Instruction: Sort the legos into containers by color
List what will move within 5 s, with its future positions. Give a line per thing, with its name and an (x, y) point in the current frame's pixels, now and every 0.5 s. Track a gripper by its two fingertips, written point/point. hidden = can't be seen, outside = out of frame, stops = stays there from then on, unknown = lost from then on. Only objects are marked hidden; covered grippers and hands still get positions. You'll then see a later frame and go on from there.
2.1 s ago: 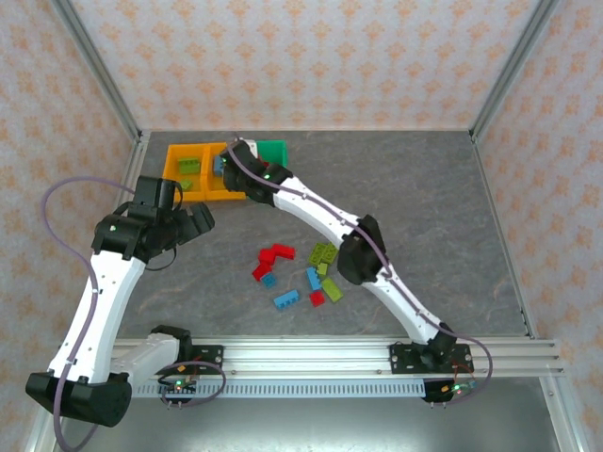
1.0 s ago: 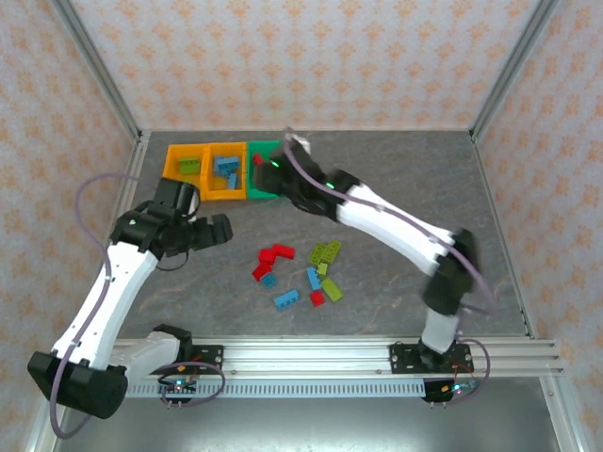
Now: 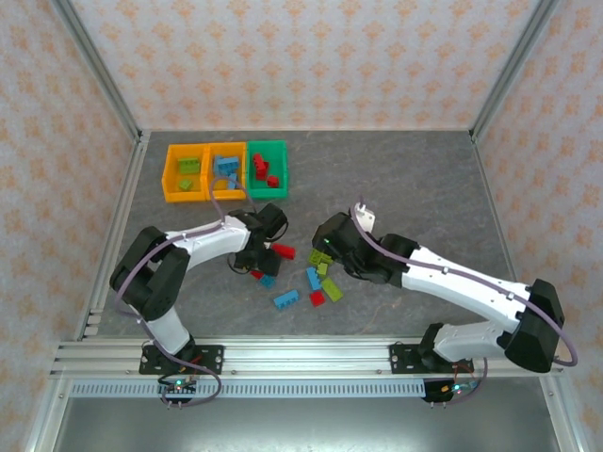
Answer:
red lego brick: (260, 269) (263, 234) (267, 192) (269, 166) (273, 169) (273, 169) (273, 169) (273, 169) (273, 169) (273, 169) hidden
small blue lego brick: (267, 281) (266, 281) (266, 281) (266, 281) (266, 281) (266, 281) hidden hidden hidden (235, 170) hidden
robot's left gripper: (249, 266)/(270, 271) (246, 267)/(255, 269) (248, 198)/(258, 197) (259, 159)/(273, 158) (236, 167)/(254, 165) (246, 245)/(263, 249) (250, 275)/(274, 285) (262, 280)/(271, 283) (234, 185)/(243, 184) (219, 161)/(238, 157) (280, 195)/(297, 197)
robot's right gripper: (322, 235)/(344, 245) (303, 237)/(326, 243) (289, 239)/(312, 245) (298, 234)/(321, 242) (332, 231)/(354, 243) (329, 237)/(351, 249) (331, 244)/(353, 256) (331, 244)/(353, 256) (329, 243)/(351, 254) (330, 237)/(352, 249) (345, 252)/(367, 266)

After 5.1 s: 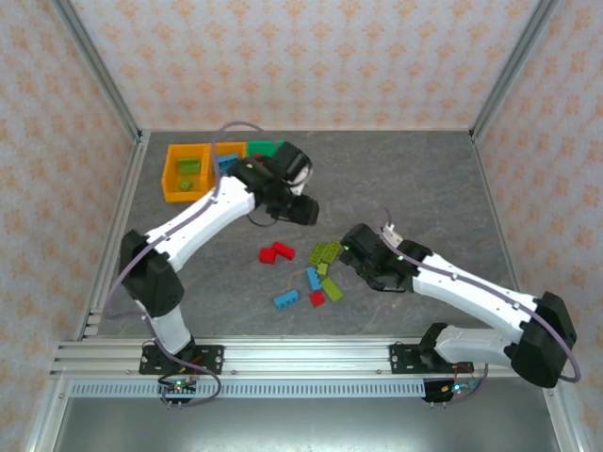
long green lego brick: (317, 253) (317, 253) (307, 249) (298, 246) (292, 235) (258, 205) (199, 169) hidden (188, 166) stops
robot's left gripper: (293, 215)/(311, 218) (301, 248)/(317, 253) (287, 244)/(301, 247) (288, 238)/(306, 241) (292, 244)/(301, 245) (218, 156)/(227, 152) (181, 155)/(191, 148) (186, 170)/(206, 161) (193, 217)/(222, 213) (190, 219)/(221, 216) (188, 221)/(221, 218)
robot's right gripper: (350, 255)/(372, 270) (364, 259)/(383, 276) (360, 261)/(380, 278) (351, 257)/(372, 272) (341, 255)/(363, 268) (319, 251)/(341, 263) (320, 250)/(342, 262) (297, 235)/(321, 244) (263, 239)/(287, 240) (255, 236)/(283, 253) (267, 247)/(284, 259)

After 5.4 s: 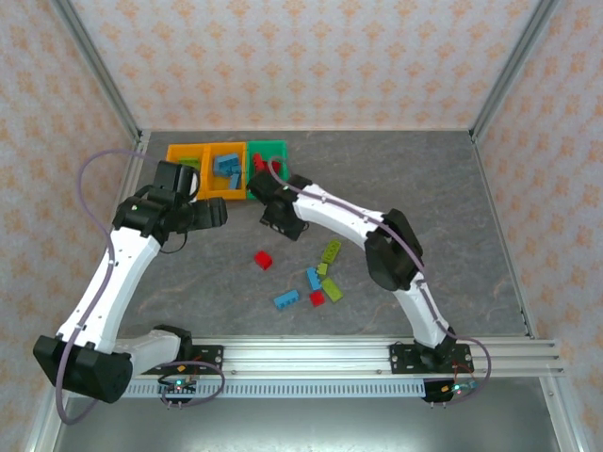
long green lego brick: (330, 252) (330, 252) (330, 252) (330, 252) (330, 252) hidden hidden hidden hidden hidden (185, 164)
robot's left gripper: (186, 216)/(218, 211) (186, 220)/(218, 215) (185, 227)/(218, 221) (192, 228)/(225, 222) (273, 235)/(305, 244) (322, 247)/(344, 259) (328, 254)/(336, 259) (299, 199)/(308, 201) (196, 153)/(205, 149) (173, 163)/(191, 155) (196, 163)/(217, 157)
robot's right gripper: (273, 223)/(290, 232) (261, 157)/(280, 158) (250, 147)/(277, 145) (276, 146)/(308, 149) (360, 236)/(386, 256) (397, 248)/(416, 275) (372, 245)/(395, 268) (352, 232)/(372, 254) (343, 228)/(363, 250) (334, 222)/(356, 243) (284, 225)/(312, 234)

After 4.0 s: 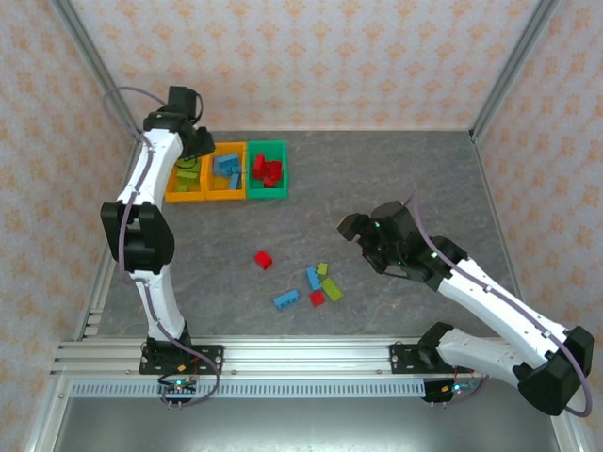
red lego brick: (263, 260) (263, 260) (263, 260) (263, 260) hidden hidden (258, 179) stops
long blue lego brick: (286, 299) (286, 299) (286, 299) (286, 299) (286, 299) (286, 299) (286, 299) (286, 299) (286, 299) (283, 296) (273, 273)
robot's left gripper: (197, 152)/(206, 149) (173, 163)/(191, 155) (195, 163)/(216, 156) (188, 224)/(212, 220) (191, 227)/(217, 223) (192, 228)/(218, 223) (192, 228)/(220, 223) (242, 246)/(268, 254) (284, 281)/(301, 297) (286, 292)/(295, 299) (282, 275)/(288, 279)
robot's right gripper: (343, 228)/(363, 250) (334, 222)/(356, 243) (285, 225)/(314, 234) (254, 261)/(276, 254) (267, 262)/(275, 259) (268, 189)/(276, 189) (252, 169)/(271, 172) (298, 167)/(325, 174) (348, 192)/(381, 208) (358, 194)/(390, 212) (327, 244)/(356, 256)

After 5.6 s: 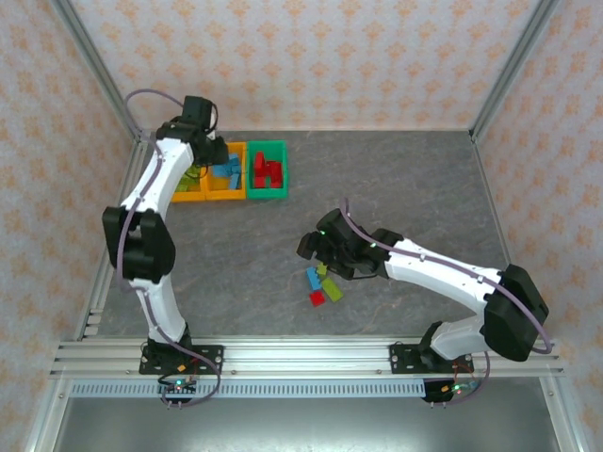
long blue lego brick: (313, 279) (313, 279) (313, 279) (306, 272) (298, 265) (287, 252) (266, 221) (244, 189) (231, 170) stops
robot's left gripper: (214, 159)/(222, 158) (206, 153)/(222, 150) (221, 198)/(238, 199) (215, 220)/(232, 221) (214, 220)/(232, 221) (198, 218)/(222, 216) (187, 219)/(222, 215) (187, 223)/(223, 219) (196, 225)/(230, 222) (265, 248)/(296, 256) (309, 260)/(329, 276)
robot's right gripper: (304, 250)/(332, 264) (312, 248)/(340, 263) (302, 263)/(320, 267) (305, 277)/(321, 278) (303, 275)/(309, 275) (269, 219)/(275, 220) (237, 178)/(243, 179) (227, 152)/(244, 157) (245, 155)/(265, 161) (359, 226)/(381, 238) (408, 254)/(424, 274)

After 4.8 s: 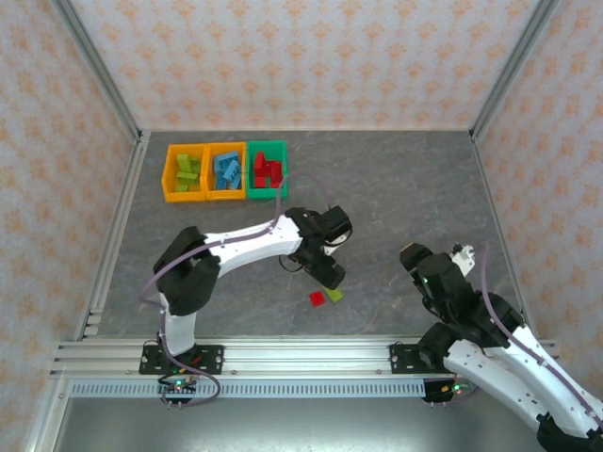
long green lego brick: (331, 290) (334, 304) (334, 316) stops
small red lego brick: (317, 299) (317, 299) (317, 299) (317, 299) (317, 299) (317, 299) (317, 299) hidden hidden (266, 179) (267, 181)
robot's left gripper: (307, 263)/(332, 281) (317, 264)/(327, 272) (300, 230)/(305, 232) (183, 150)/(189, 148) (176, 160)/(193, 151) (212, 178)/(235, 175) (231, 233)/(254, 237) (230, 230)/(253, 234) (210, 209)/(242, 211) (199, 216)/(239, 218) (216, 225)/(254, 229)
robot's right gripper: (409, 250)/(424, 269) (384, 262)/(404, 278) (356, 260)/(378, 273) (343, 252)/(365, 264) (334, 247)/(357, 260) (331, 275)/(356, 286) (307, 289)/(333, 288) (314, 297)/(322, 296) (287, 221)/(294, 222) (254, 172)/(263, 174) (262, 159)/(280, 163)

